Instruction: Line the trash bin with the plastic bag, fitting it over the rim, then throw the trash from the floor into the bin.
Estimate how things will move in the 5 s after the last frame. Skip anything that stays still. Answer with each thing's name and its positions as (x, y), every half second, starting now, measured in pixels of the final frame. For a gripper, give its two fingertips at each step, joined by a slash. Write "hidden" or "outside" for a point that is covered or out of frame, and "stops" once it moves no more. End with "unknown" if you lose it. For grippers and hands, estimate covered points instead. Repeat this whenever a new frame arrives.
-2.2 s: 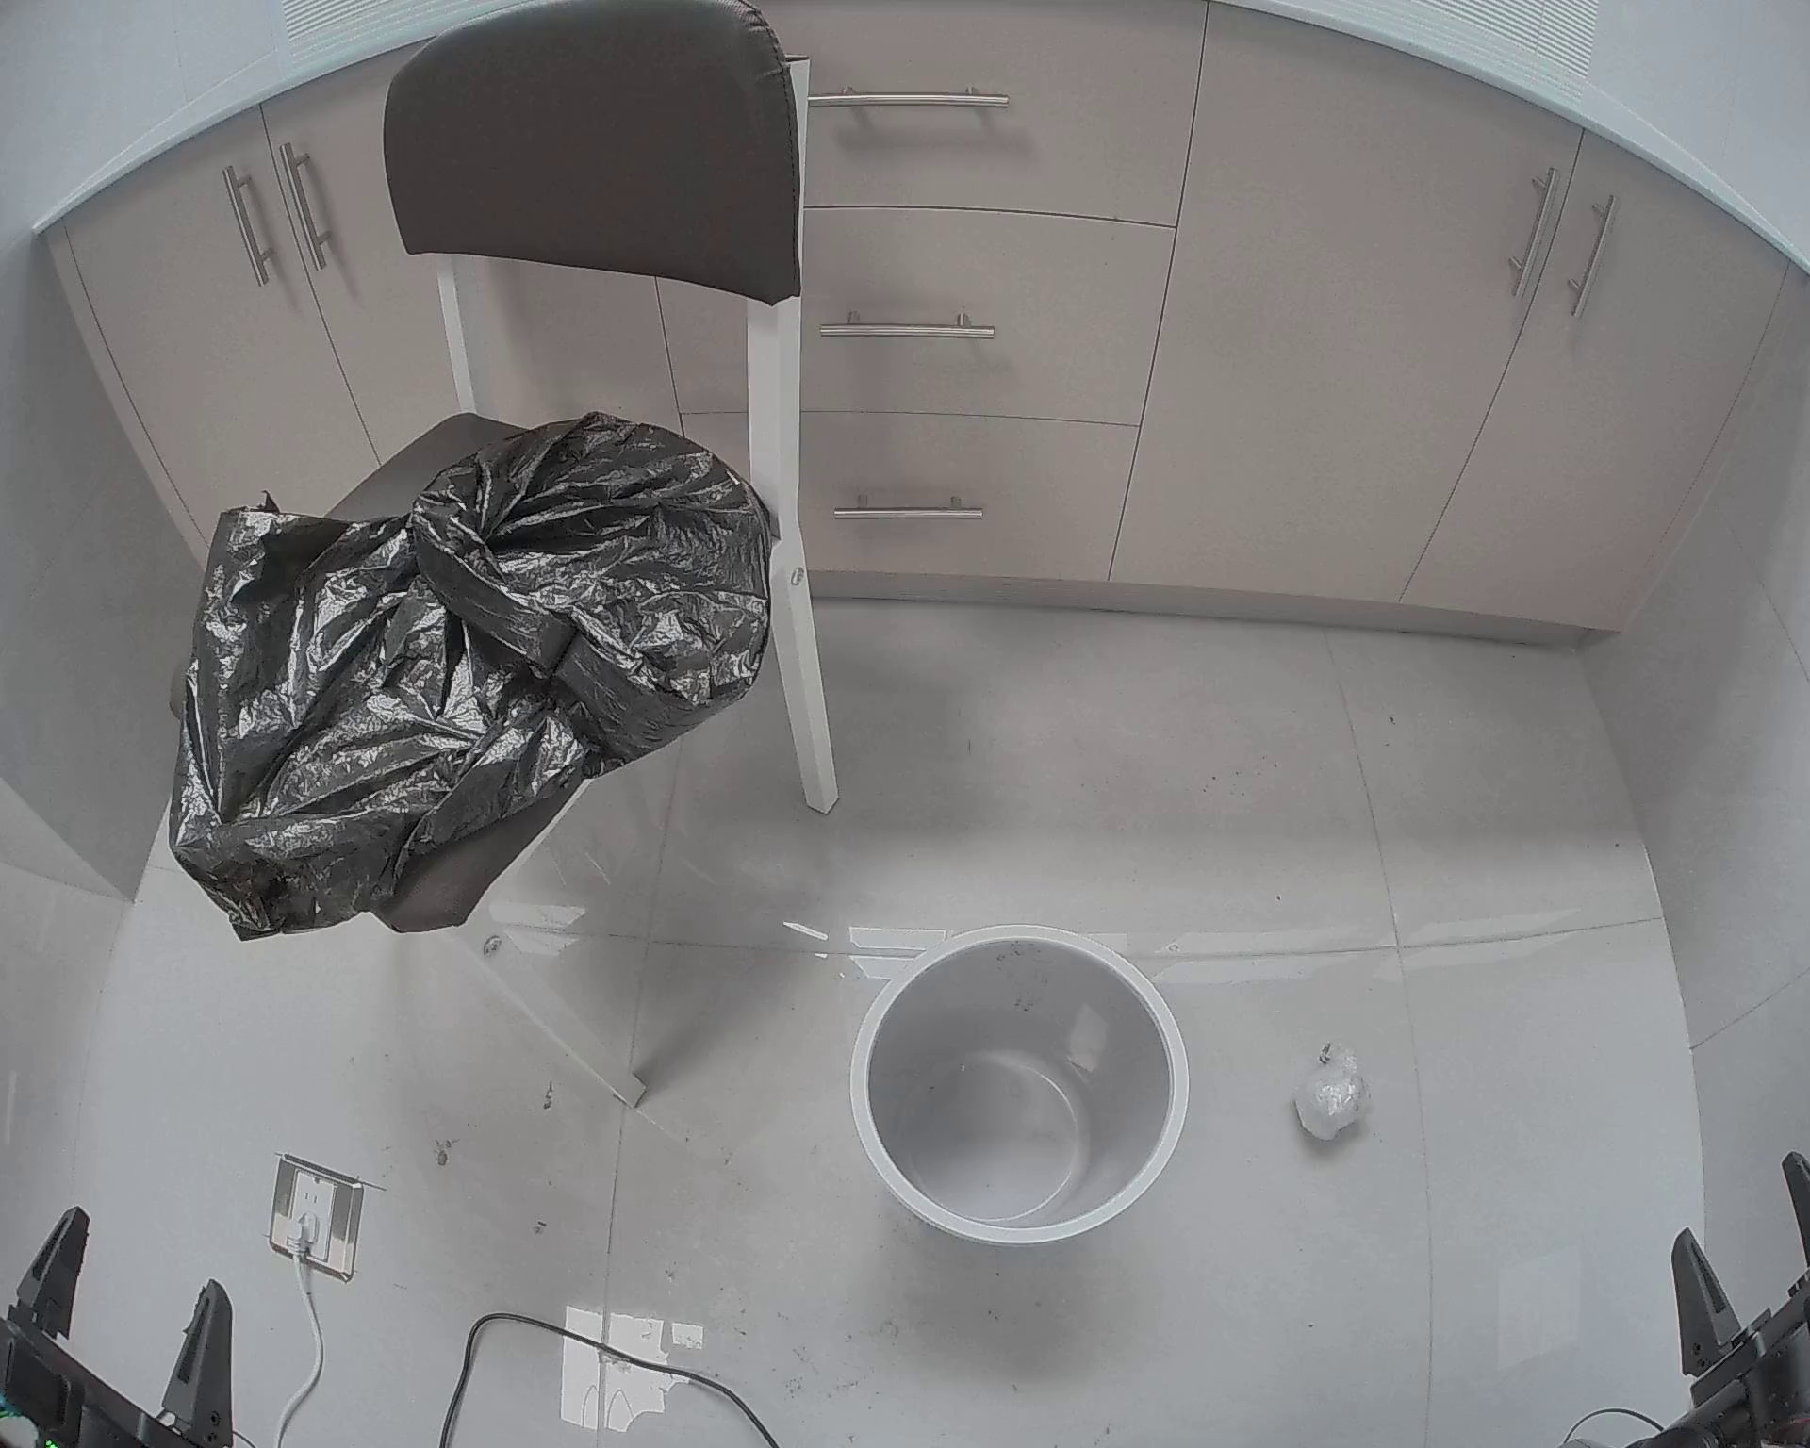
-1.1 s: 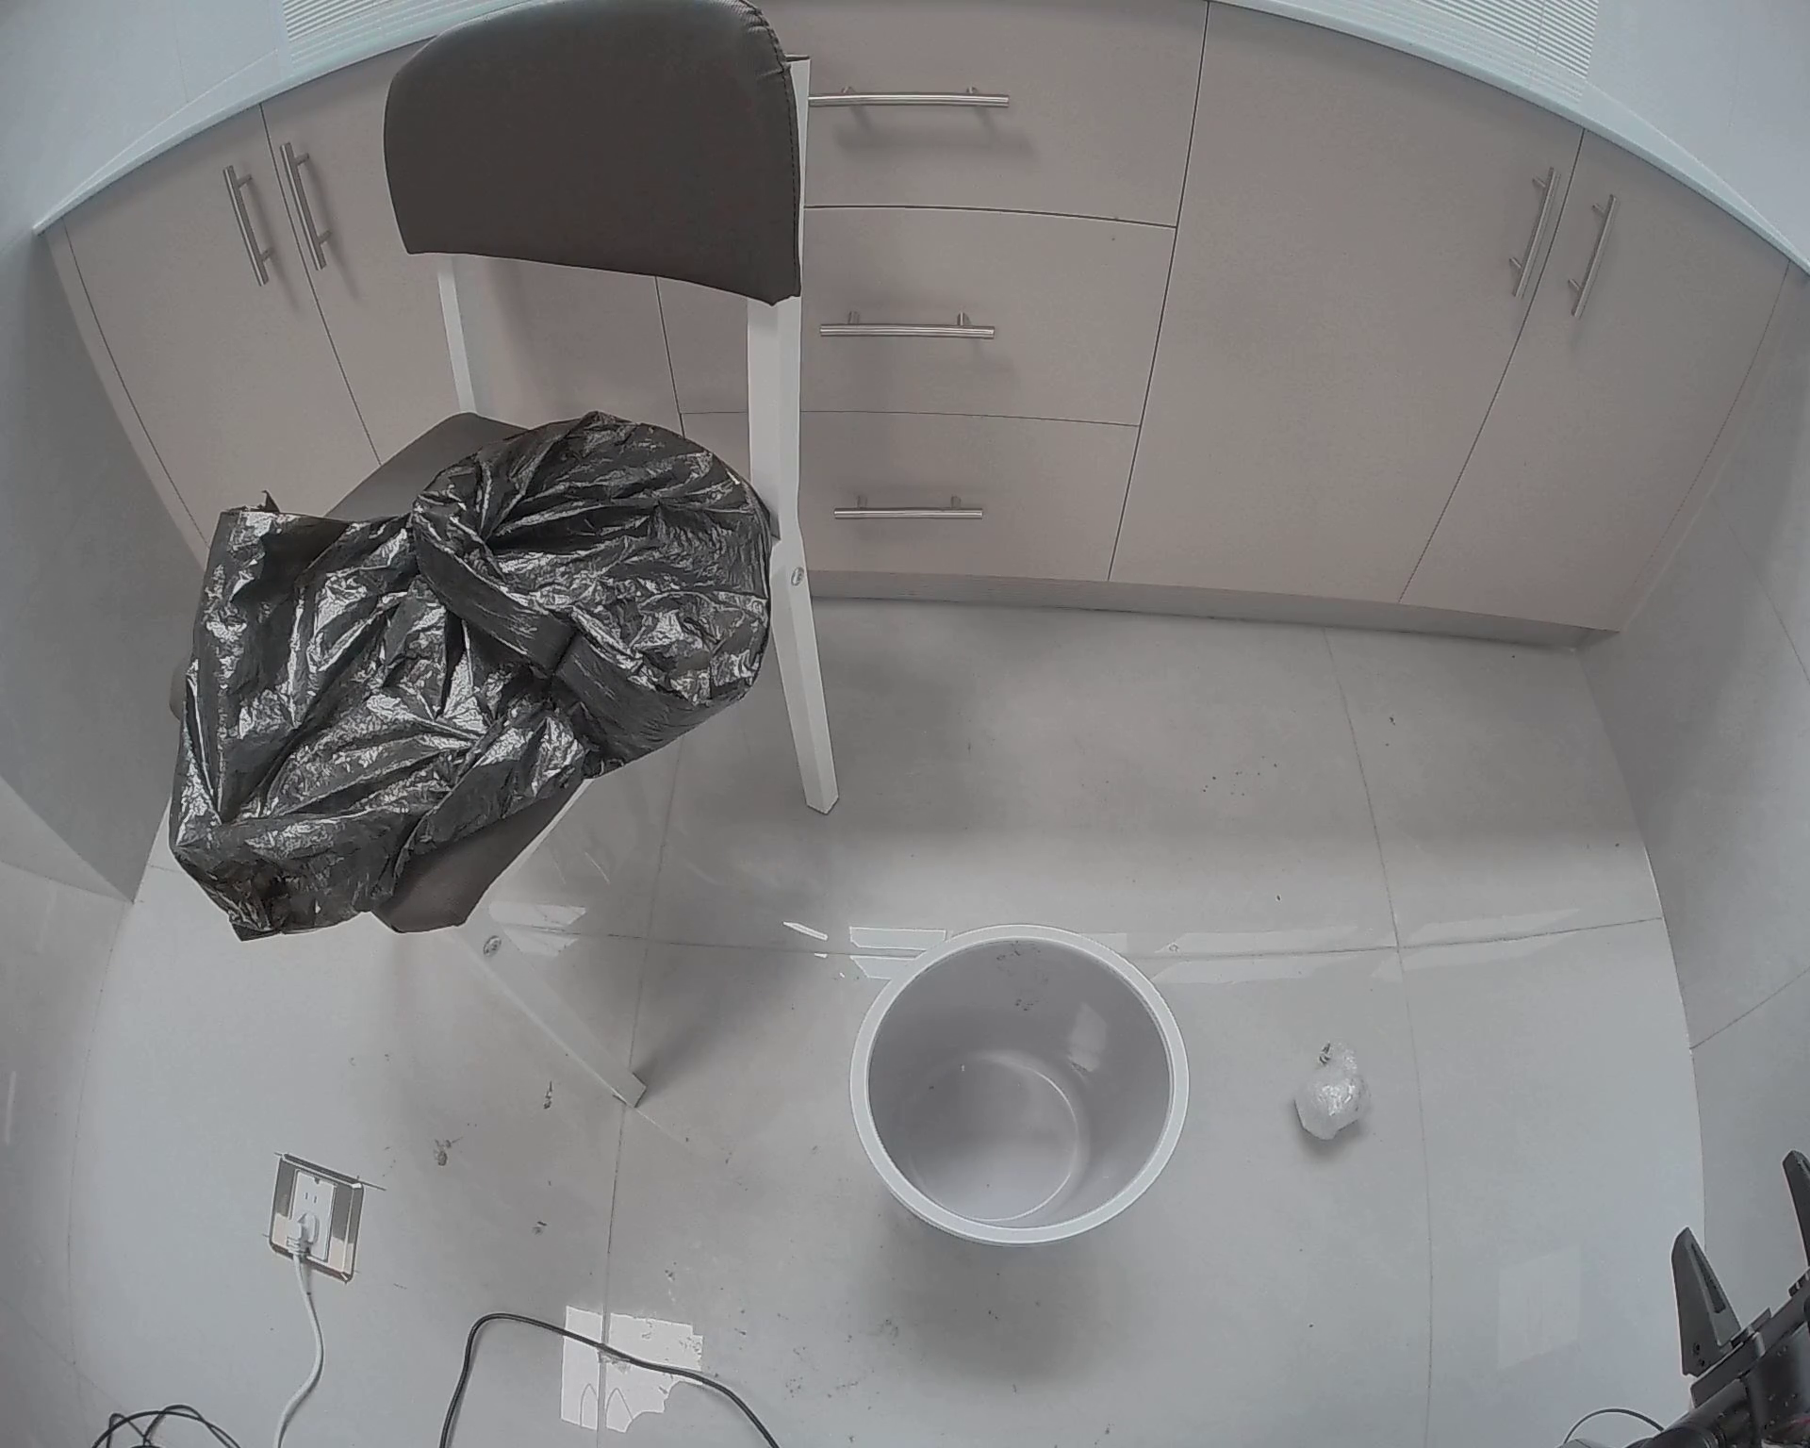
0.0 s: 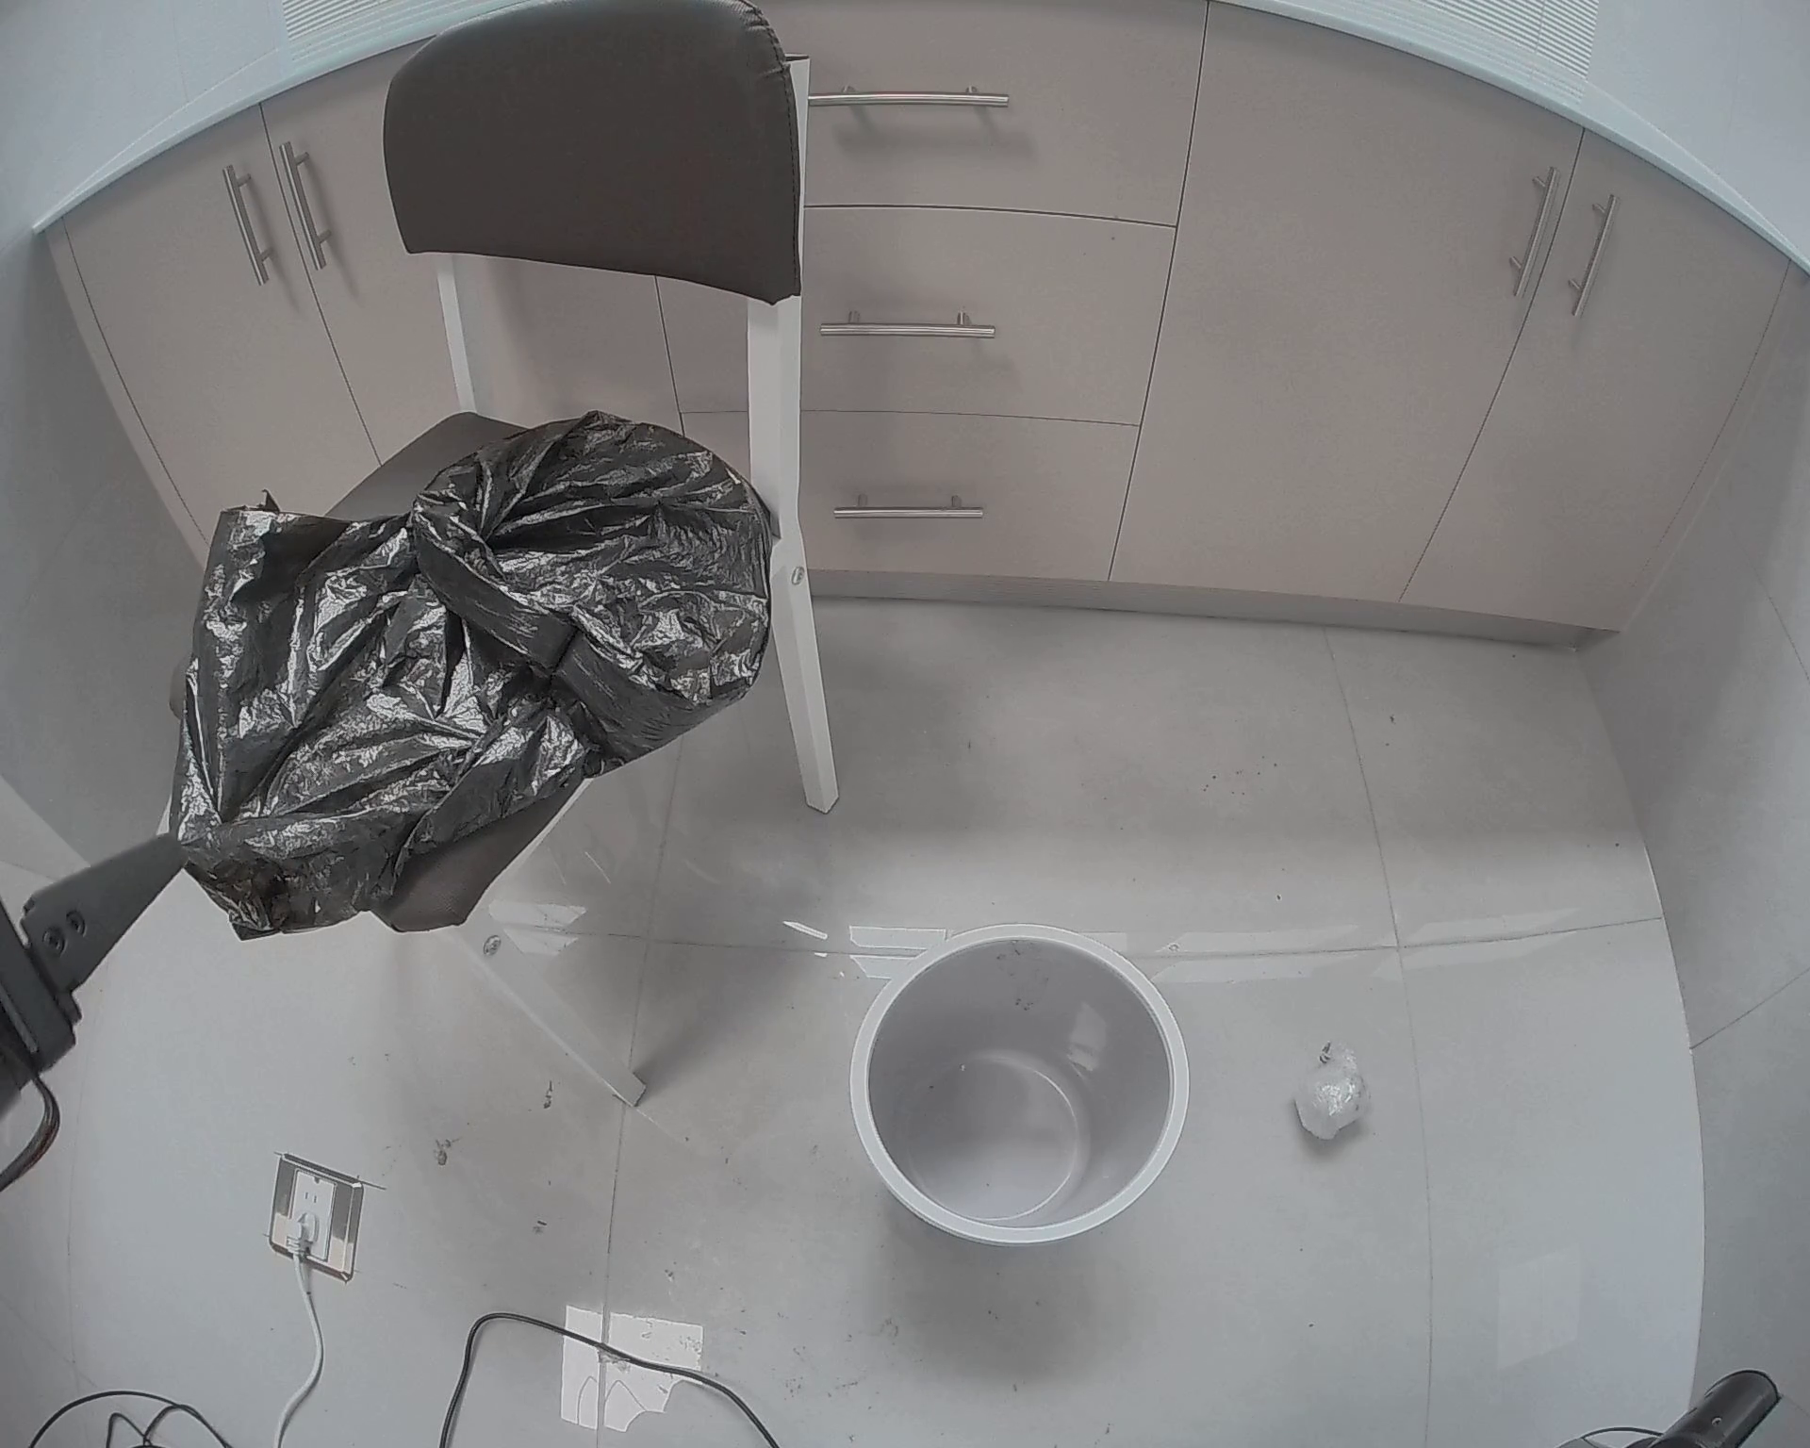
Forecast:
black plastic bag: (458, 665) (458, 665) (458, 665) (458, 665) (458, 665) (459, 665) (463, 663) (503, 709) (580, 822) (721, 1058) (806, 1080)
robot's left gripper: (93, 918)/(169, 850) (321, 654)/(441, 521) (522, 635)/(635, 519) (513, 655)/(623, 541) (496, 670)/(600, 562) (502, 686)/(605, 581) (554, 649)/(566, 636) (517, 653)/(524, 646) (586, 801)/(591, 794) (740, 973)/(743, 973) (807, 1033)/(811, 1034)
robot's right gripper: outside (1762, 464)/(1796, 572) (1652, 510)/(1702, 613) (1637, 519)/(1689, 620) (1644, 514)/(1694, 616) (1649, 509)/(1698, 612) (1657, 504)/(1704, 608) (1653, 511)/(1701, 613) (1507, 690)/(1581, 734) (1217, 1028)/(1323, 981) (1120, 1131)/(1235, 1065)

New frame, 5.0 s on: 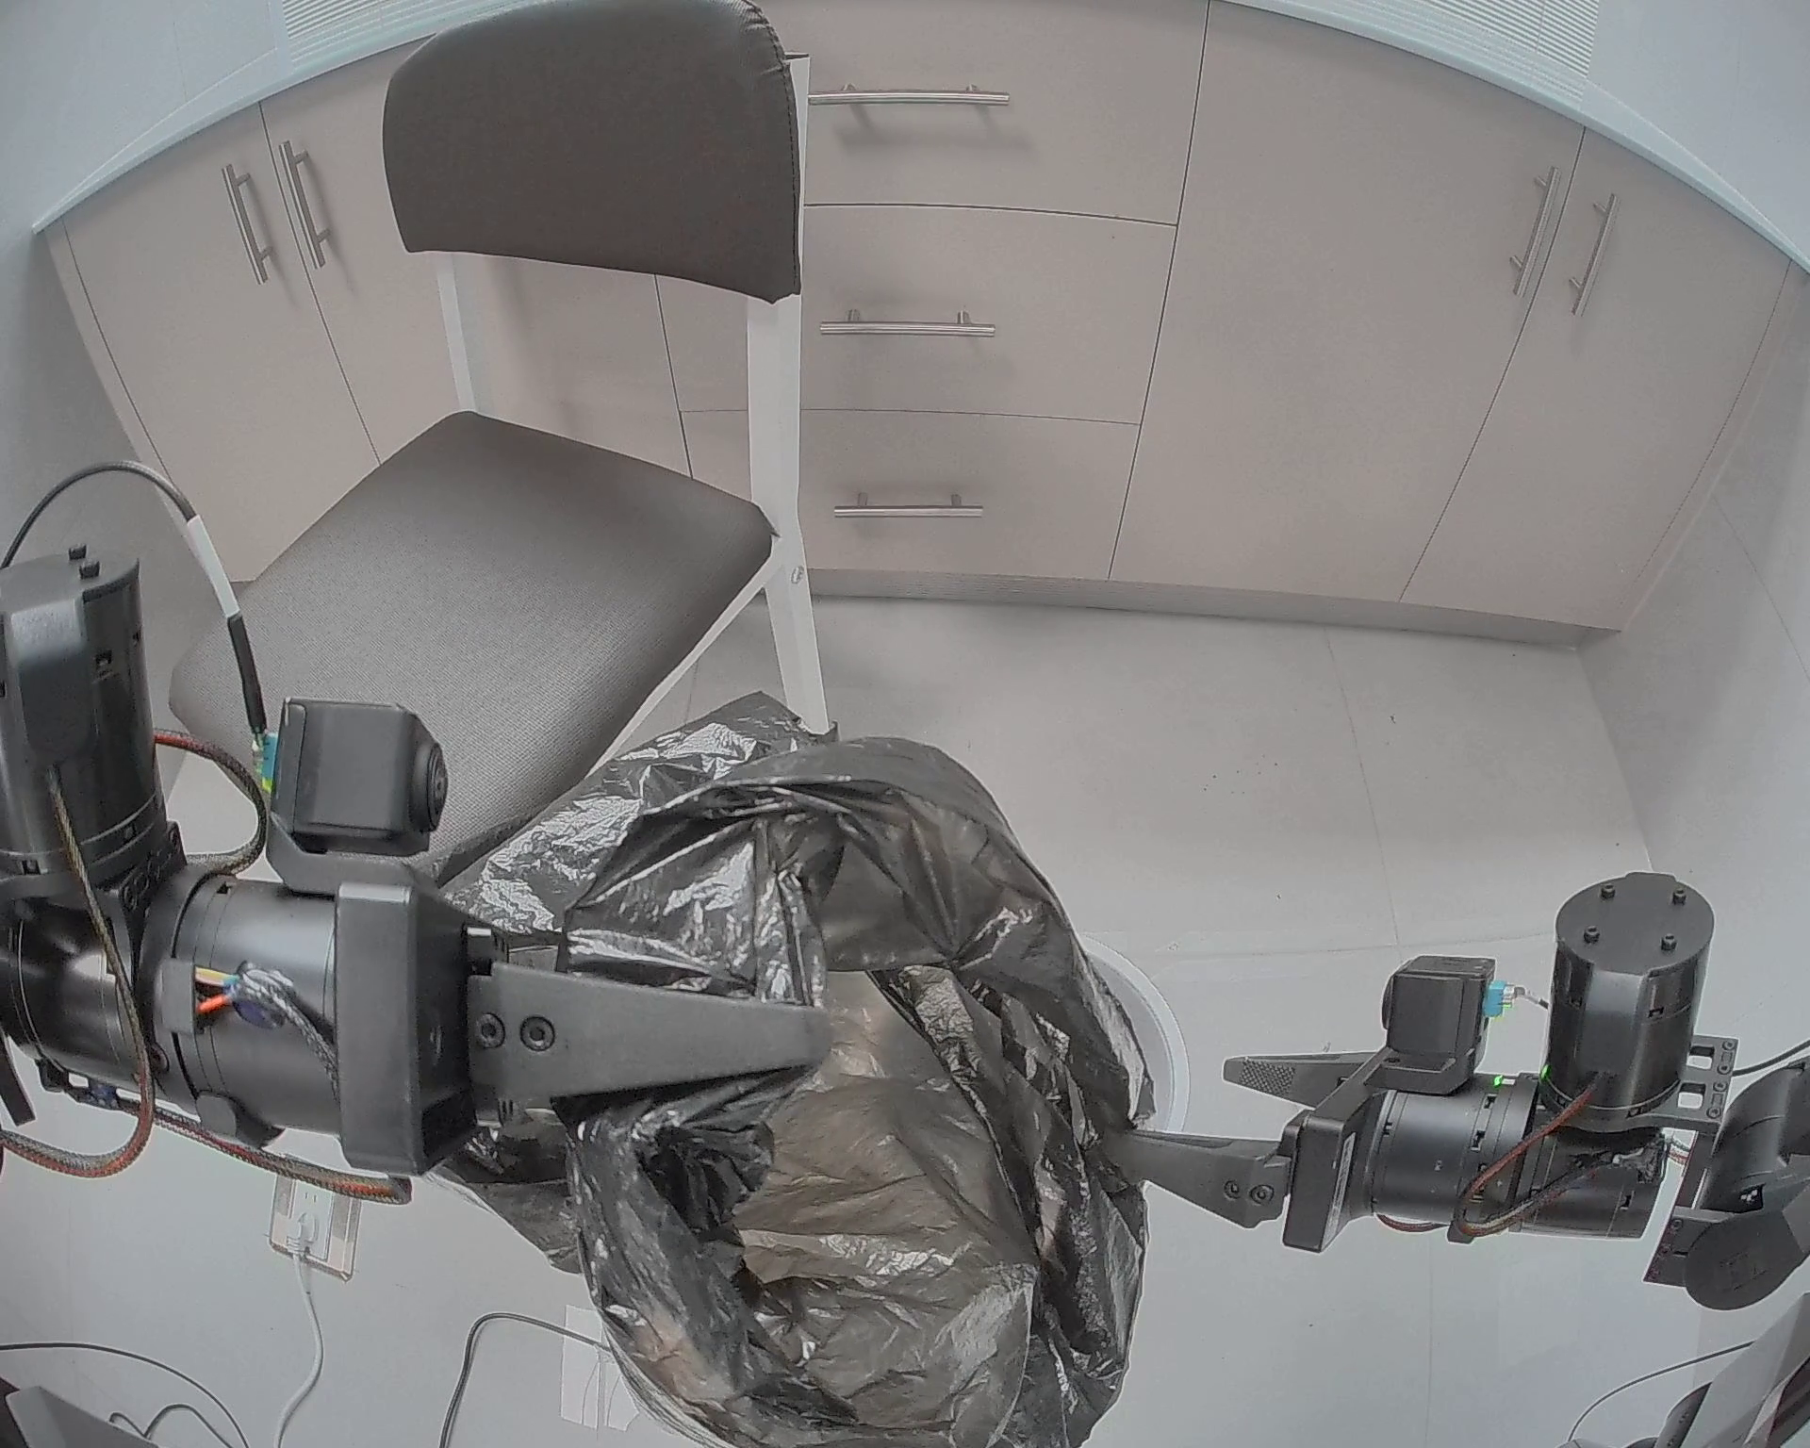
black plastic bag: (806, 1080) (784, 1089) (771, 1094) (762, 1100) (781, 1104) (873, 1102) (1045, 1056) (1095, 1062) (1048, 1075) (986, 1083) (958, 1086)
robot's left gripper: (807, 1033)/(811, 1034) (808, 1035)/(813, 1036) (805, 1047)/(810, 1049) (804, 1050)/(808, 1052) (803, 1053)/(807, 1055) (833, 1068)/(838, 1070) (920, 1102)/(925, 1104) (993, 1125)/(998, 1126) (970, 1113)/(975, 1113) (892, 1071)/(896, 1069) (860, 1075)/(864, 1074)
robot's right gripper: (1120, 1131)/(1235, 1065) (1052, 1197)/(1172, 1110) (968, 1104)/(1104, 1031) (966, 1155)/(1098, 1085) (988, 1160)/(1070, 1115) (1101, 1082)/(1107, 1079) (1231, 989)/(1237, 987) (1161, 877)/(1169, 875) (1003, 971)/(1012, 969) (969, 1042)/(976, 1040) (1010, 1029)/(1015, 1029)

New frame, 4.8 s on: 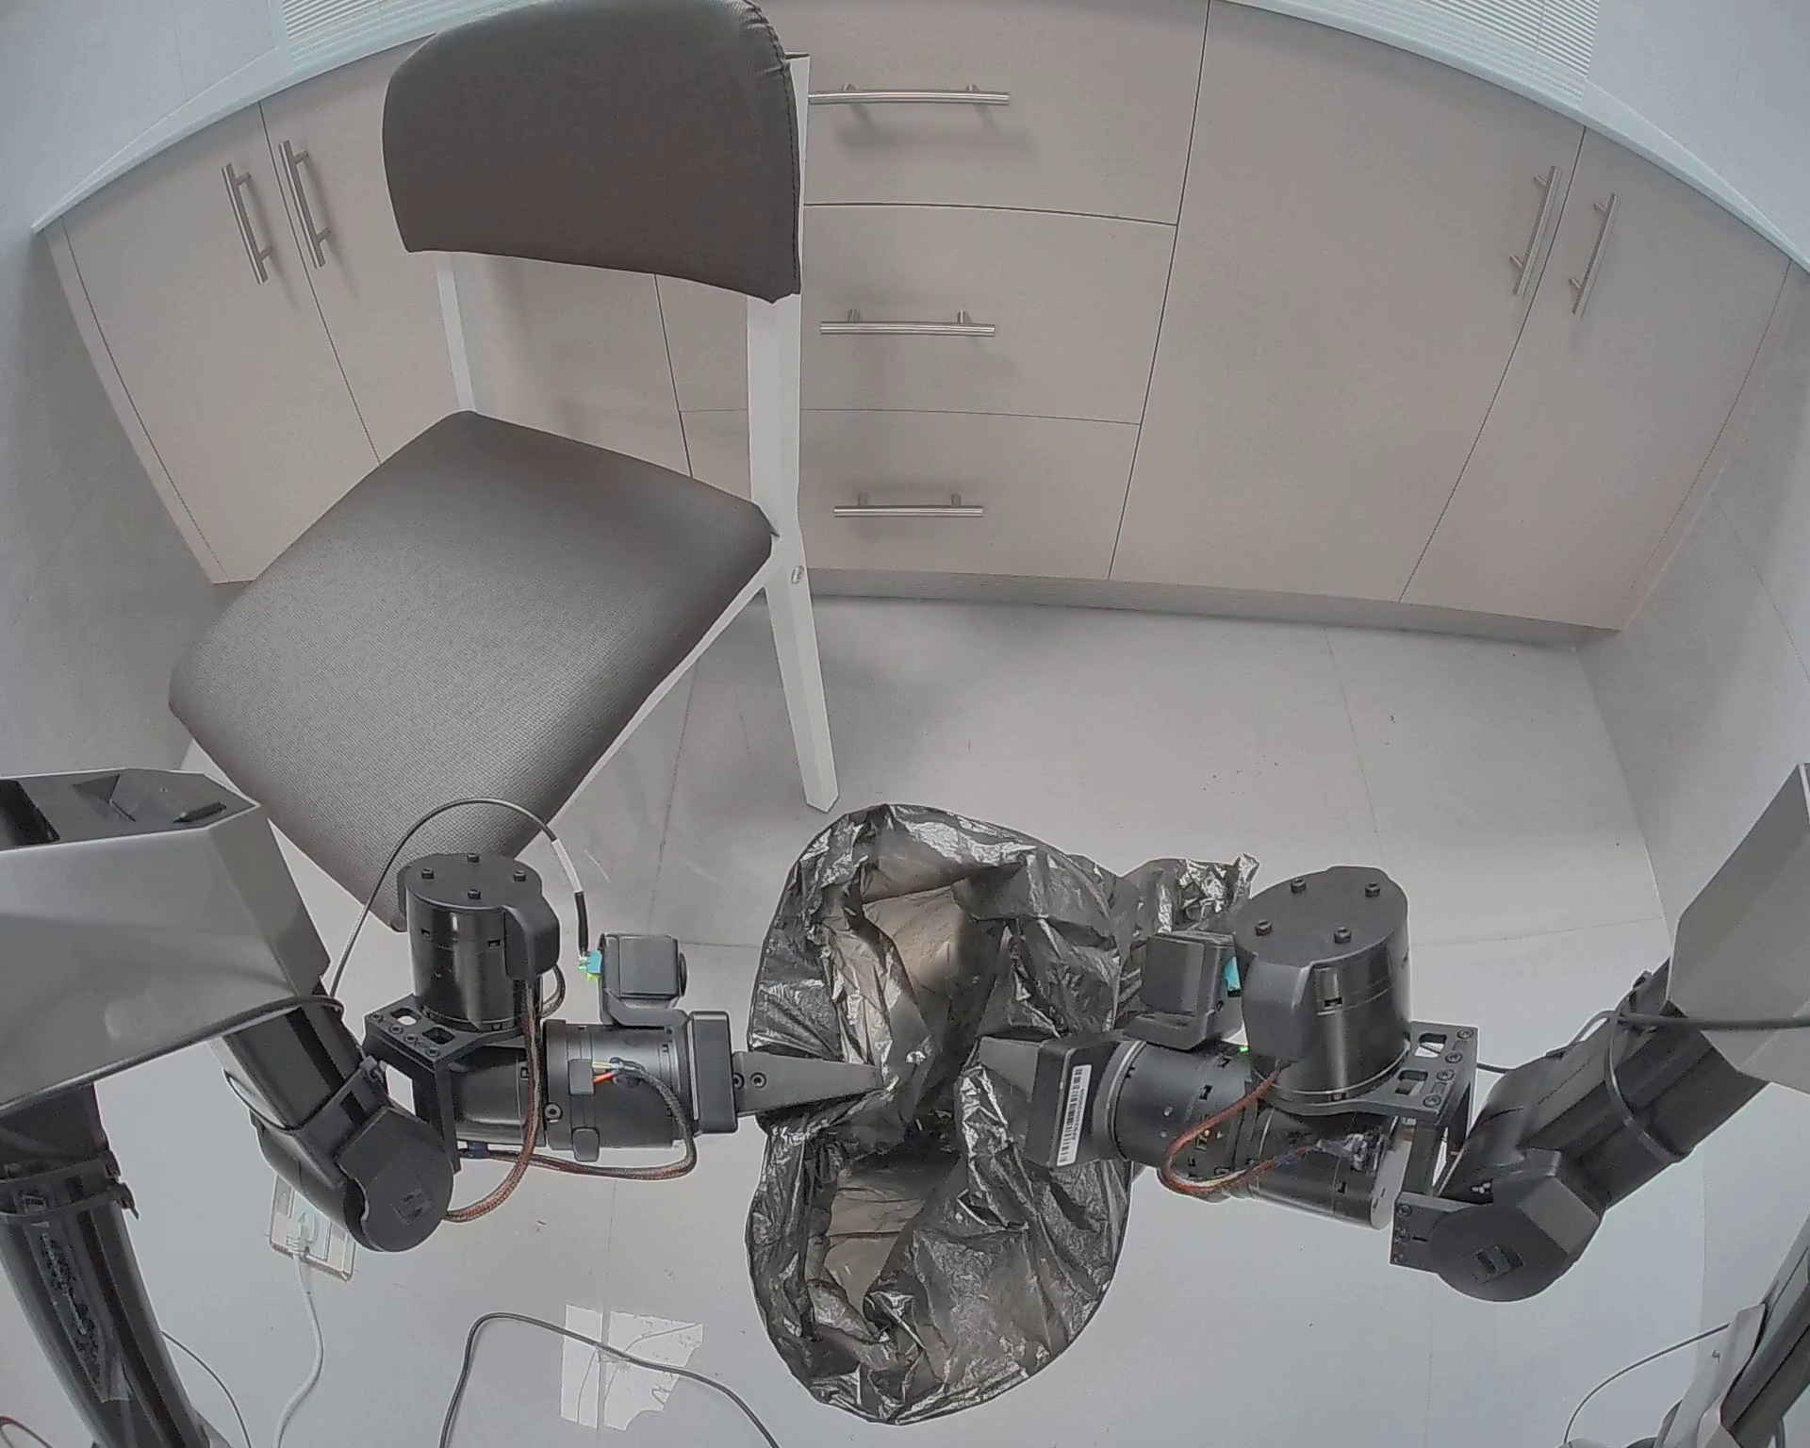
black plastic bag: (964, 1092) (947, 1077) (956, 1083) (967, 1069) (987, 1086) (991, 1098) (995, 1109) stops
robot's left gripper: (870, 1078)/(874, 1077) (827, 1062)/(830, 1060) (825, 1037)/(828, 1036) (830, 1018)/(833, 1017) (823, 1014)/(827, 1013) (833, 1028)/(837, 1027) stops
robot's right gripper: (992, 1041)/(998, 1040) (1016, 1024)/(1021, 1023) (1029, 1064)/(1035, 1064) (1053, 1028)/(1059, 1027) (1101, 1064)/(1106, 1063) (1141, 1119)/(1147, 1117) (1121, 1138)/(1165, 1126) (1075, 1168)/(1195, 1126) (1159, 1015)/(1281, 990) (1172, 900)/(1293, 905) (1136, 871)/(1250, 879)

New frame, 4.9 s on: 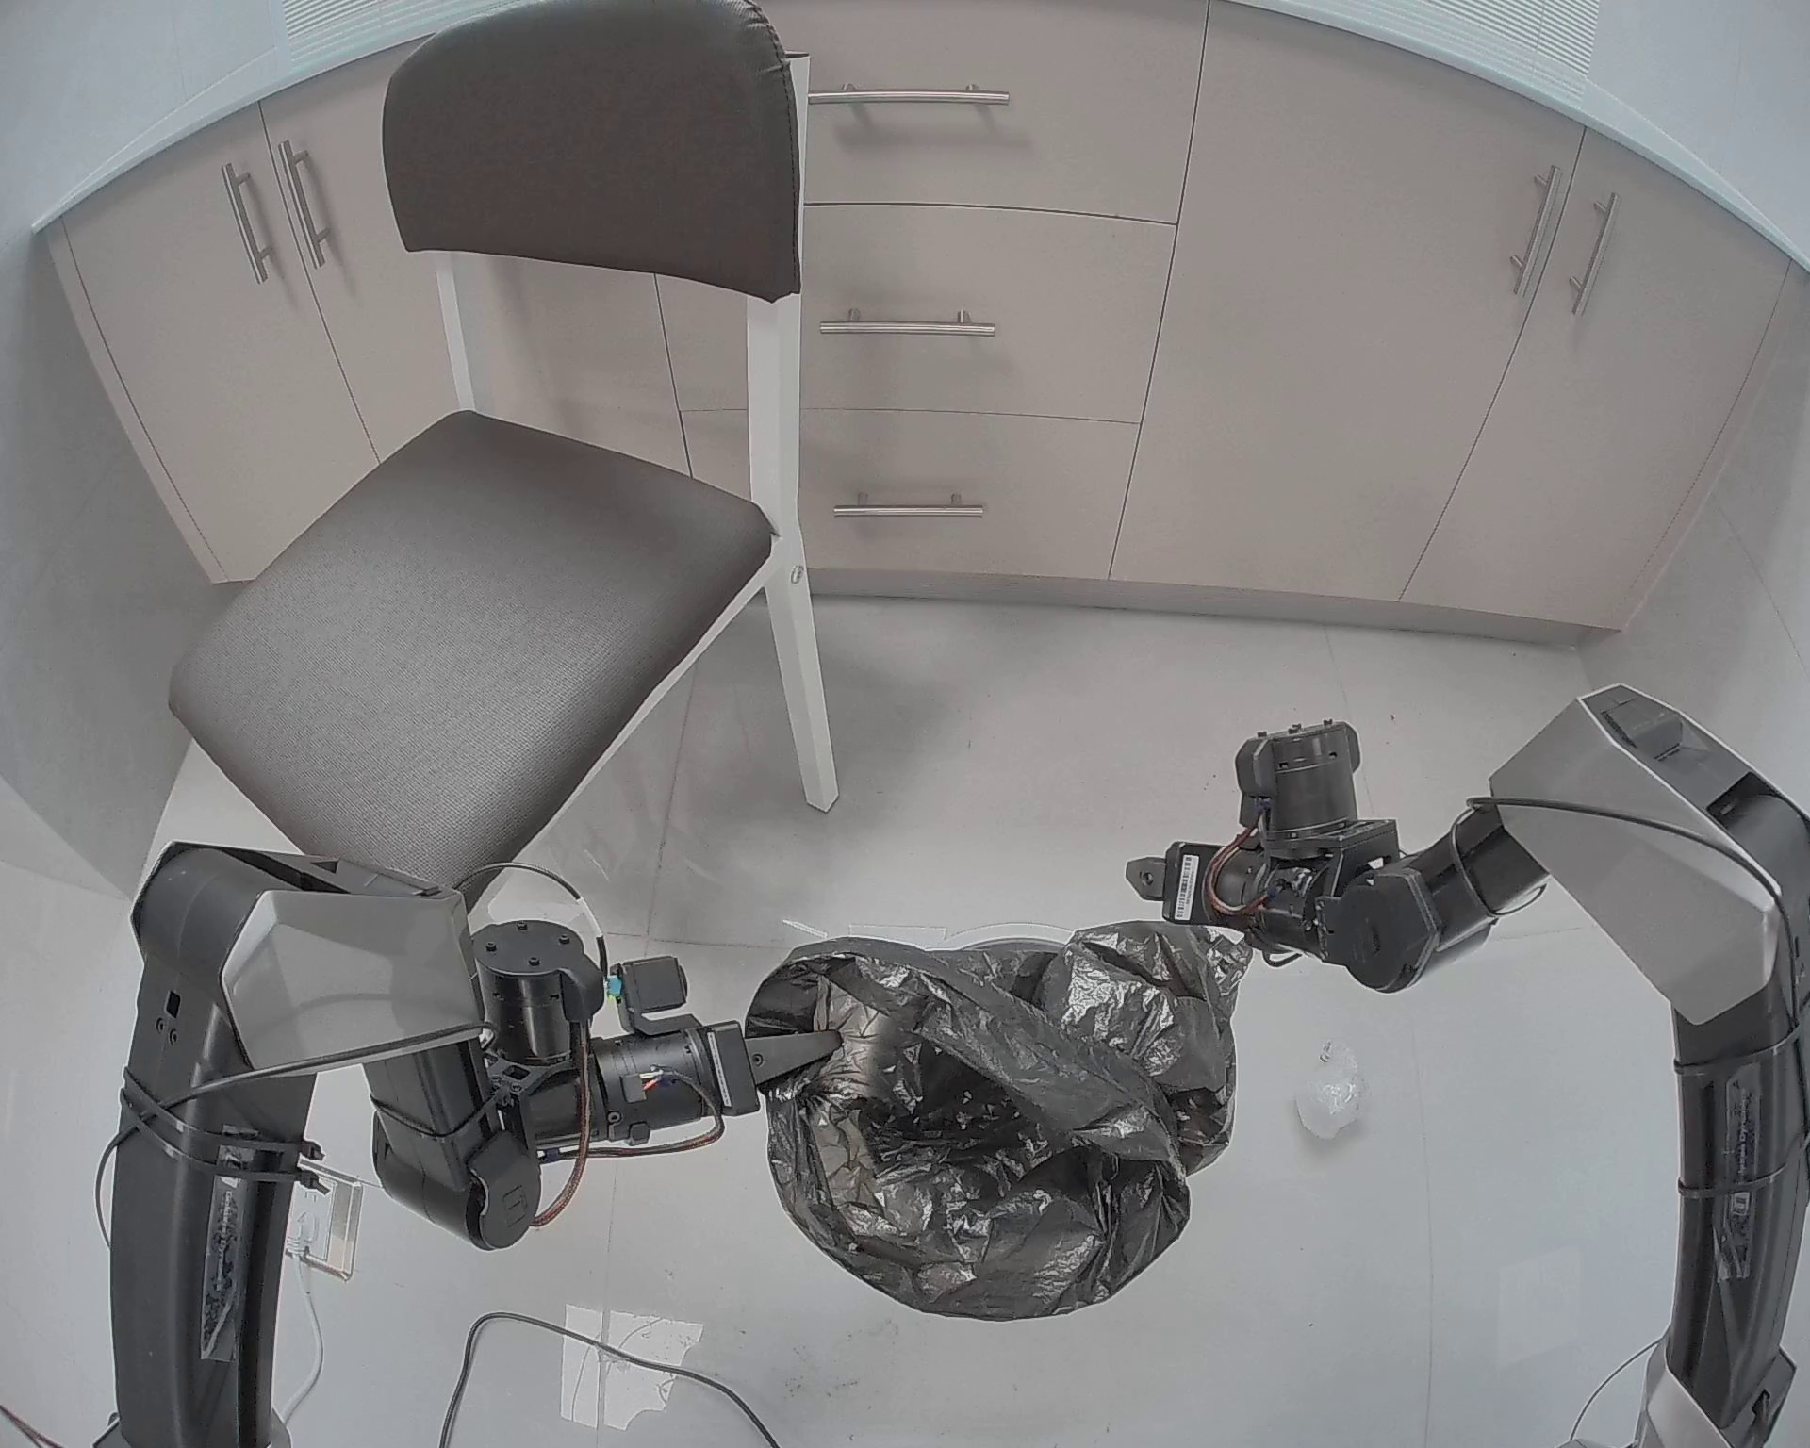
robot's right gripper: (1141, 868)/(1256, 877) (1134, 885)/(1245, 896) (1139, 910)/(1252, 925) (1131, 942)/(1242, 959) (1175, 957)/(1183, 959) (1187, 904)/(1192, 906) (1200, 892)/(1205, 893) (1143, 889)/(1254, 920) (1129, 961)/(1242, 987) (1165, 979)/(1196, 986) (1137, 966)/(1141, 967)

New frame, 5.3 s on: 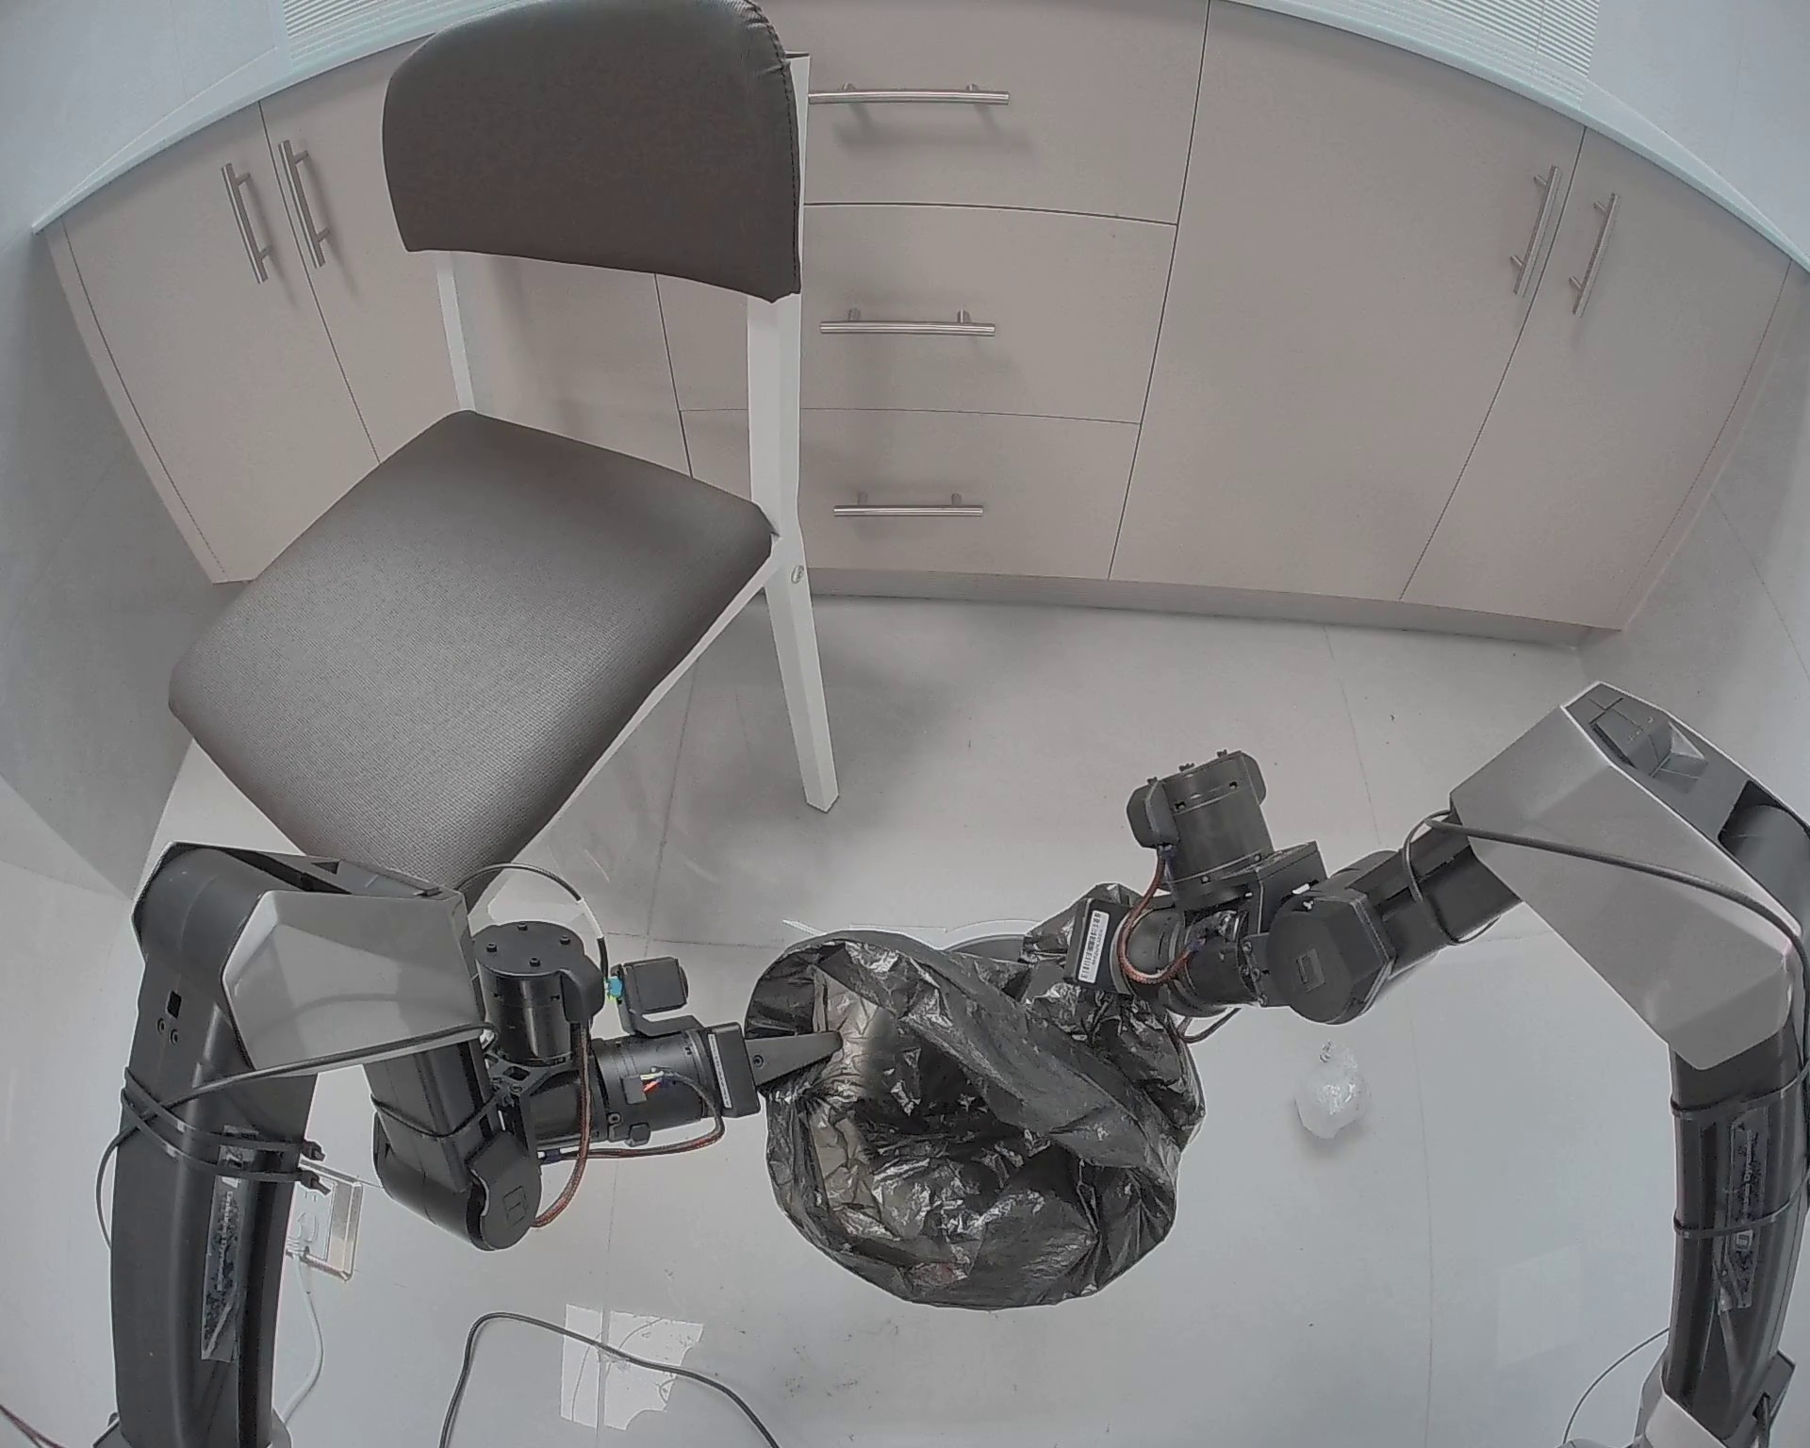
robot's right gripper: (1096, 958)/(1100, 959) (1025, 978)/(1029, 979) (1025, 1005)/(1029, 1006) (1042, 998)/(1045, 999) (1026, 999)/(1068, 1001) (996, 978)/(1115, 989) (1014, 987)/(1134, 1008) (1049, 976)/(1166, 995) (1089, 1000)/(1119, 1005) (1111, 1041)/(1116, 1041) (1109, 1059)/(1114, 1060)

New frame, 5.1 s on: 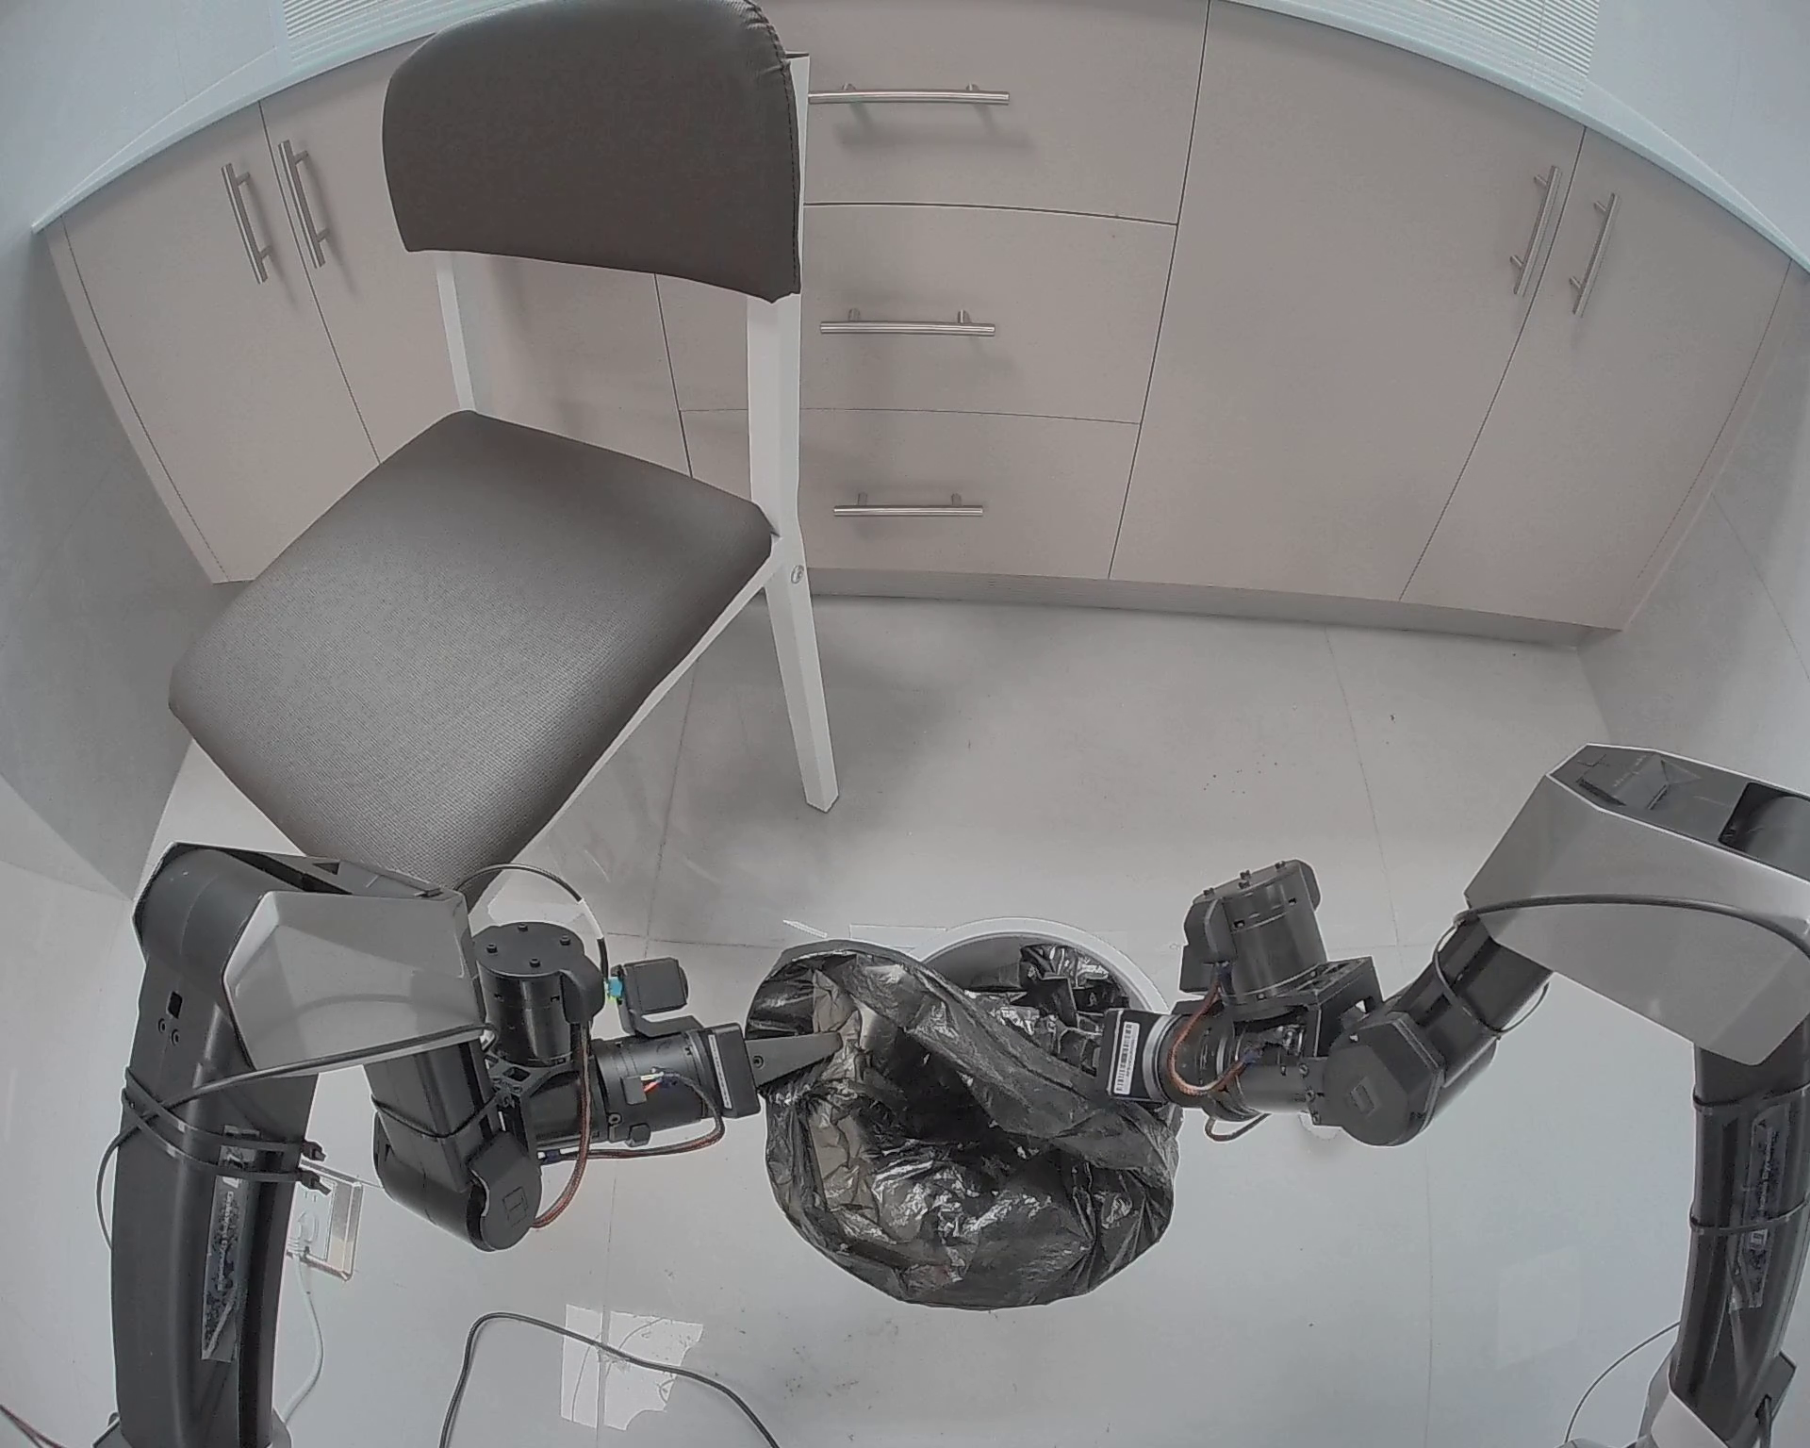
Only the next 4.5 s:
black plastic bag: (970, 1120) (970, 1120) (973, 1123) (973, 1123) (973, 1123) (973, 1123) (973, 1123) (975, 1117) (991, 1102) (1006, 1091)
robot's left gripper: (832, 1039)/(836, 1039) (832, 1039)/(836, 1039) (833, 1040)/(837, 1039) (832, 1039)/(836, 1039) (832, 1039)/(836, 1039) (832, 1039)/(836, 1039) (833, 1040)/(837, 1039) (833, 1036)/(837, 1036) (871, 1017)/(877, 1016) (901, 1000)/(907, 1000)
robot's right gripper: (1104, 1055)/(1109, 1055) (1090, 1017)/(1095, 1018) (1089, 1006)/(1093, 1006) (1107, 977)/(1112, 978) (1073, 980)/(1156, 966) (1030, 1055)/(1157, 1011) (1033, 1082)/(1160, 1032) (1047, 1030)/(1177, 992) (1066, 999)/(1198, 967) (1097, 964)/(1229, 941)

